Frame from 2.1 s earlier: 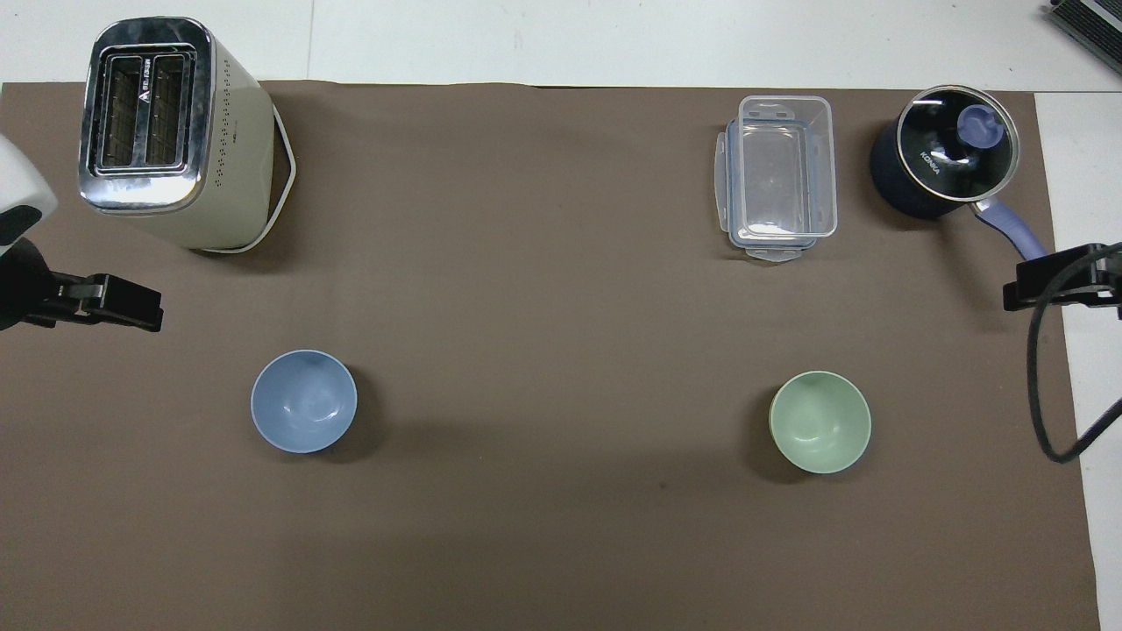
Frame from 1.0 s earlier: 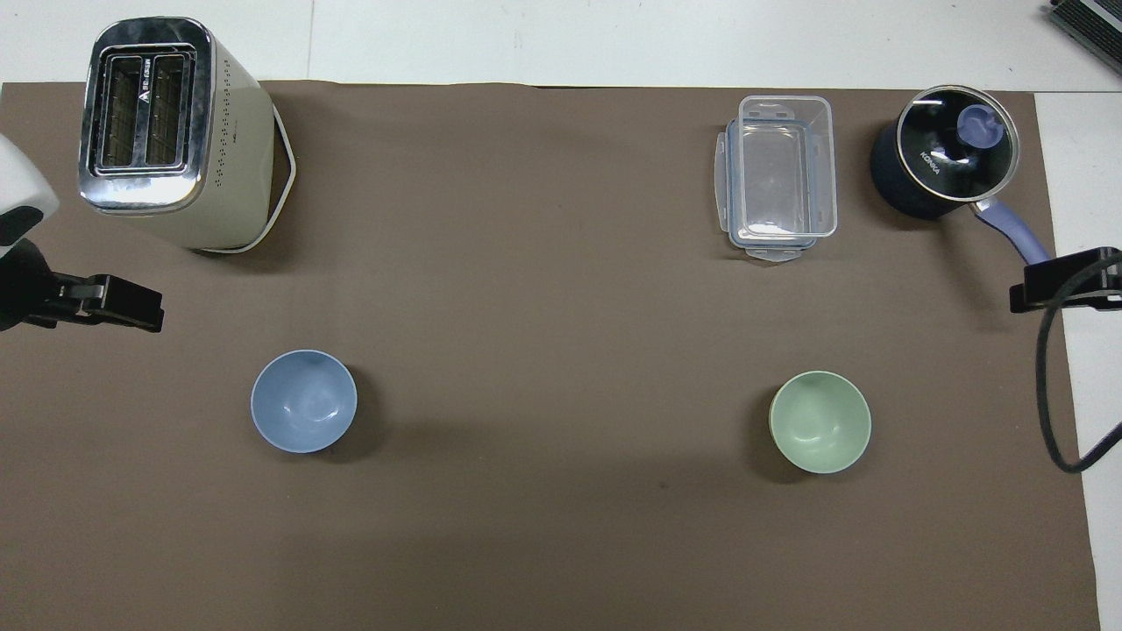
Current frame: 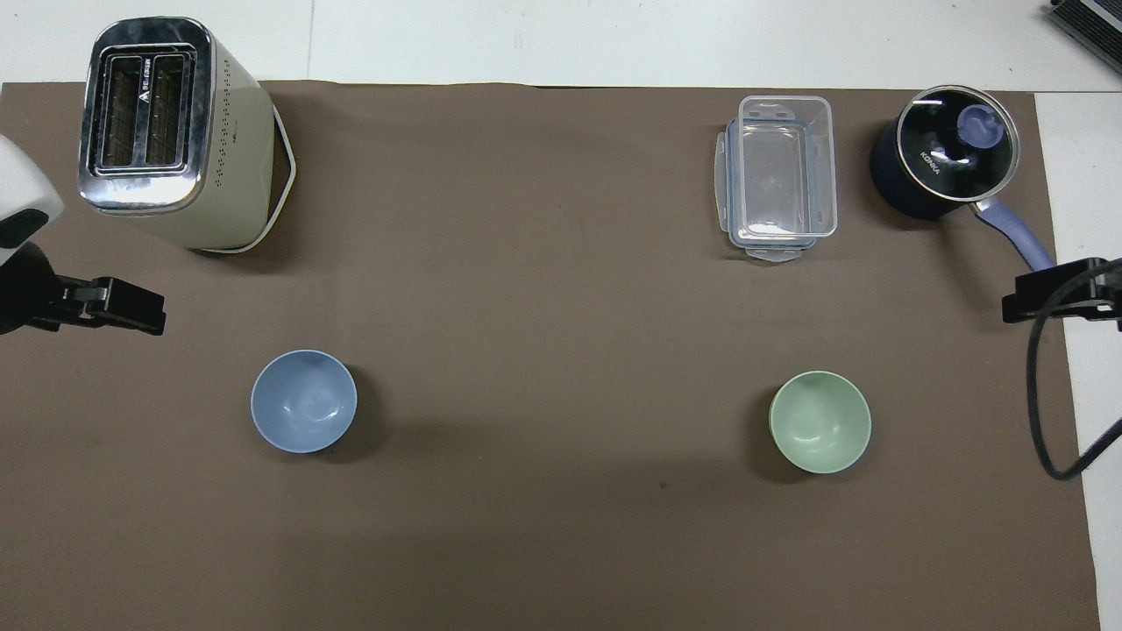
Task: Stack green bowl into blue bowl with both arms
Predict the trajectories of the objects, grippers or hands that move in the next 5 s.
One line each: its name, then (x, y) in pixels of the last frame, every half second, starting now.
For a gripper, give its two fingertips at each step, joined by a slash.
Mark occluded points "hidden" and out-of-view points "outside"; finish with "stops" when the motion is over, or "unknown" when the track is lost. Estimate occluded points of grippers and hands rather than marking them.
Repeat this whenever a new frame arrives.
blue bowl: (303, 401) (303, 401) (303, 401) (303, 401) (304, 387) (305, 358) (385, 362) (515, 404) (552, 435) (542, 424) (542, 424)
robot's left gripper: (152, 322)/(53, 319) (171, 322)/(84, 321) (217, 341)/(141, 339) (272, 353)/(207, 353) (285, 362)/(266, 362) (263, 347)/(259, 347) (336, 349)/(332, 349) (469, 386)/(465, 386) (521, 404)/(506, 401) (441, 341)/(373, 344) (290, 307)/(214, 310)
robot's right gripper: outside/(1013, 310) outside/(1013, 310) (1120, 319)/(1012, 311) outside/(1013, 314) outside/(1014, 315) outside/(1014, 315) outside/(1013, 315) outside/(1016, 324) outside/(1015, 330) (1120, 344)/(1013, 335) (1066, 367)/(969, 359)

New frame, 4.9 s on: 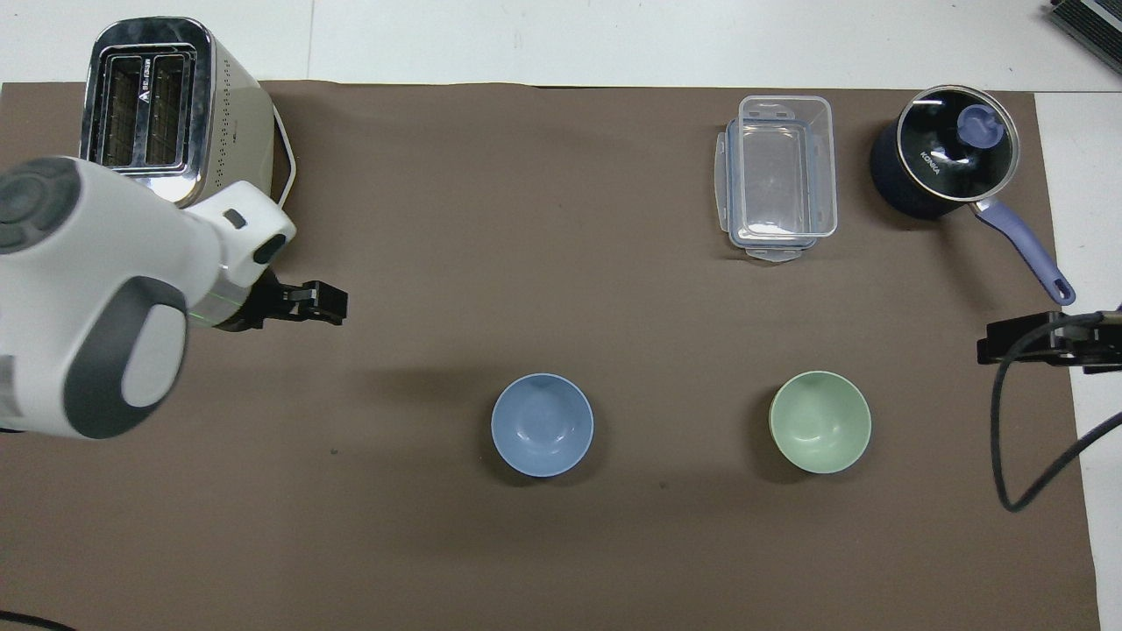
green bowl: (820, 422) (820, 422) (820, 422) (820, 422) (820, 422) (817, 416) (786, 415) (665, 422) (582, 424) (549, 415) (538, 420)
robot's left gripper: (329, 312)/(255, 316) (192, 306)/(103, 301) (176, 302)/(83, 297) stops
robot's right gripper: (1084, 362)/(984, 353) (988, 381)/(905, 375) (915, 410)/(847, 404) (891, 410)/(827, 406) (883, 408)/(838, 407) (862, 412)/(856, 412) (850, 410)/(846, 410) (710, 416)/(707, 416) (630, 421)/(627, 421) (602, 413)/(599, 413) (589, 420)/(585, 420)

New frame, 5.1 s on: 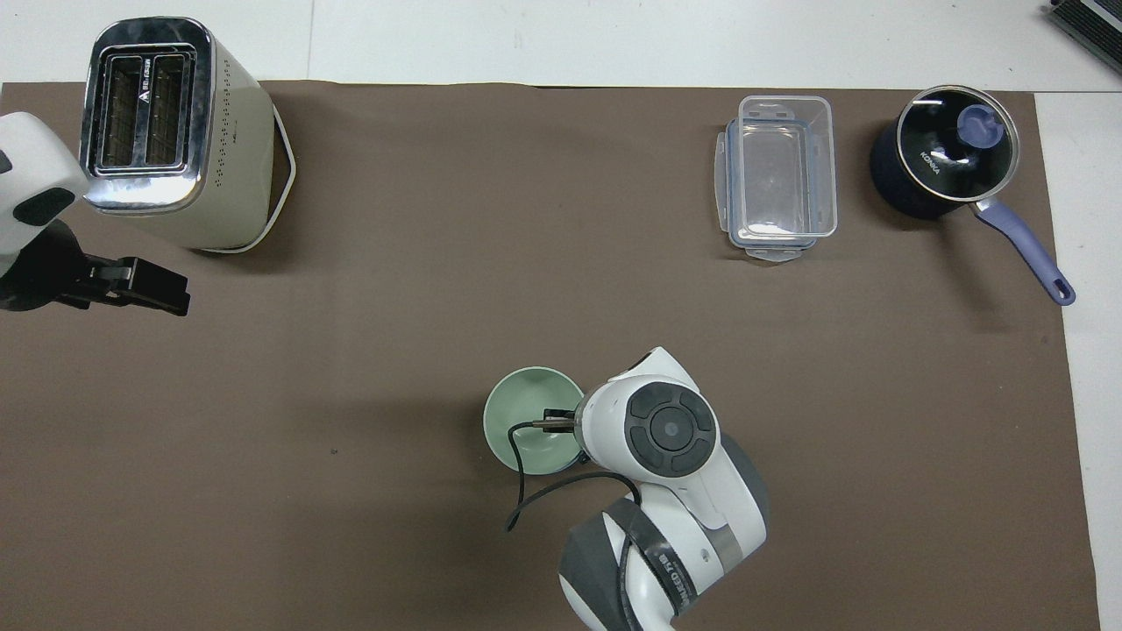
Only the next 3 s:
robot's right gripper: (589, 421)/(584, 420) (606, 423)/(574, 421) (688, 398)/(619, 390) (879, 325)/(793, 316) (1054, 306)/(946, 296) (1072, 284)/(963, 273) (1077, 303)/(967, 292)

